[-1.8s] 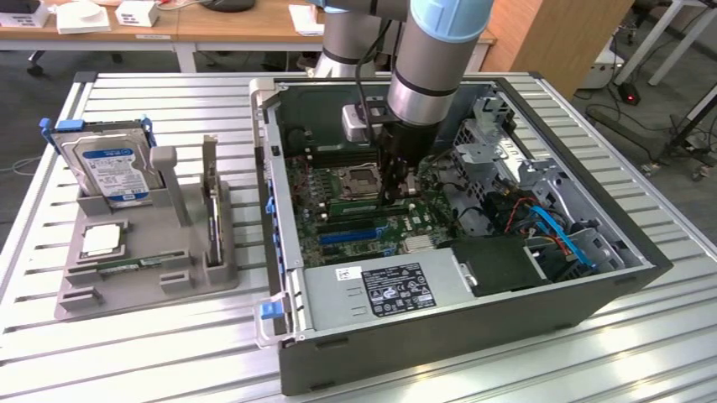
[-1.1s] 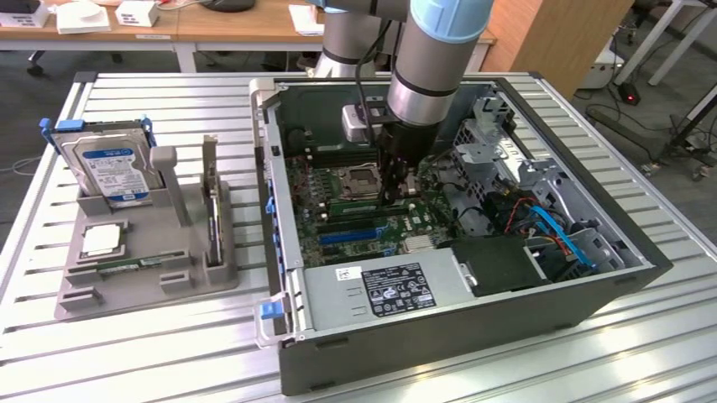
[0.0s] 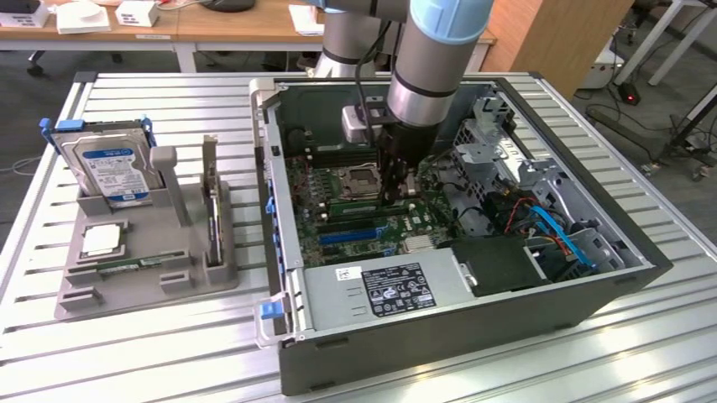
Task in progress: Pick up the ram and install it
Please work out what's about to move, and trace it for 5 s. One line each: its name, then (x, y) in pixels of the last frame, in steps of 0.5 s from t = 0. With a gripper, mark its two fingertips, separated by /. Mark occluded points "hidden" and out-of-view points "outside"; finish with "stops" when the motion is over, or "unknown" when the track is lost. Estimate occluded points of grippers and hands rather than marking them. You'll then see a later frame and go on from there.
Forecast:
gripper: (385, 202)/(385, 203) (385, 203)/(385, 203) (385, 203)/(385, 203) (384, 201)/(385, 205) (384, 201)/(385, 205) (384, 201)/(385, 205) (385, 197)/(386, 201) (386, 194)/(387, 197) (387, 190)/(388, 194) stops

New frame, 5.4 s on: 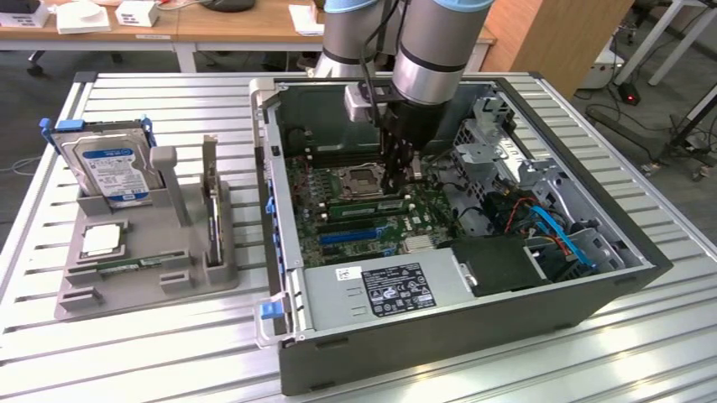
gripper: (388, 188)/(389, 192) (388, 187)/(389, 191) (388, 187)/(389, 191) (388, 187)/(389, 191) (388, 188)/(389, 190) (389, 189)/(389, 189) (389, 189)/(389, 189) (385, 190)/(385, 190) (377, 191)/(377, 191) (369, 192)/(369, 192) (361, 193)/(361, 193)

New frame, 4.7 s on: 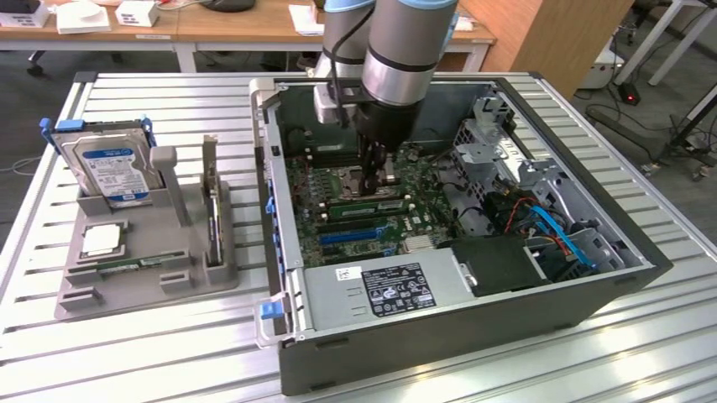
gripper: (365, 192)/(365, 192) (358, 193)/(358, 193) (350, 194)/(350, 194) (344, 195)/(344, 195) (342, 195)/(342, 195) (342, 197)/(342, 197) stops

